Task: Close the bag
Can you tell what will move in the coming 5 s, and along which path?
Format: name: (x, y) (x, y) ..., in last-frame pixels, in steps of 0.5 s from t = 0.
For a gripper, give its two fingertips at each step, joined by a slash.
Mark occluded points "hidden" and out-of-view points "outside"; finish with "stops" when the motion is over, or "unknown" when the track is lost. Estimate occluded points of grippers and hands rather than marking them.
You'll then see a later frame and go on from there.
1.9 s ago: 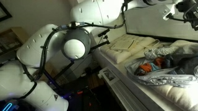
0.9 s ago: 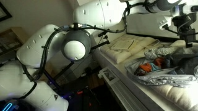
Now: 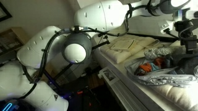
gripper: (190, 54)/(184, 46) (188, 53)/(185, 49) (192, 45)/(192, 45) outside outside outside outside outside outside outside outside

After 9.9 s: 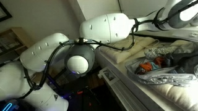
grey fabric bag with mesh flap: (171, 64) (171, 63) (170, 61) stops
gripper: outside outside outside outside (191, 39)/(190, 40) (191, 42)/(190, 43) (197, 43)/(197, 44) outside outside (197, 44)/(197, 44) (195, 45)/(194, 45)

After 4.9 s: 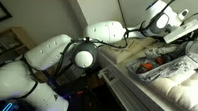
grey fabric bag with mesh flap: (169, 60) (169, 60) (168, 59) (167, 57) (167, 57) (167, 57) (167, 57) (167, 57) (166, 57) stops
gripper: (195, 45)/(194, 45) (194, 43)/(194, 43) (187, 37)/(187, 37) (181, 36)/(181, 36) (181, 36)/(180, 37) (174, 36)/(174, 36) (172, 36)/(172, 37) (172, 43)/(172, 44) (171, 41)/(171, 41) (167, 38)/(166, 39) (162, 45)/(162, 46)

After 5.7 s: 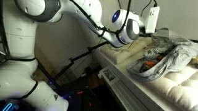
grey fabric bag with mesh flap: (165, 55) (162, 54) (162, 54) (162, 54) (163, 55) (163, 56) (162, 57) stops
gripper: (155, 31)/(155, 31) (154, 17)/(154, 17) (154, 17)/(154, 17) (154, 20)/(154, 20) (153, 28)/(153, 28) (148, 36)/(148, 36) (146, 41)/(146, 41) (142, 48)/(142, 48) (144, 48)/(144, 48) stops

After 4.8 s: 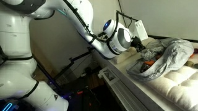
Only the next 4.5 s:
gripper: (144, 48)/(144, 48) (144, 48)/(144, 48) (145, 47)/(145, 47) (144, 51)/(144, 51) (143, 57)/(143, 57) (143, 57)/(143, 57) (146, 53)/(146, 53) (148, 44)/(148, 45) (152, 52)/(152, 53) (160, 61)/(160, 61)

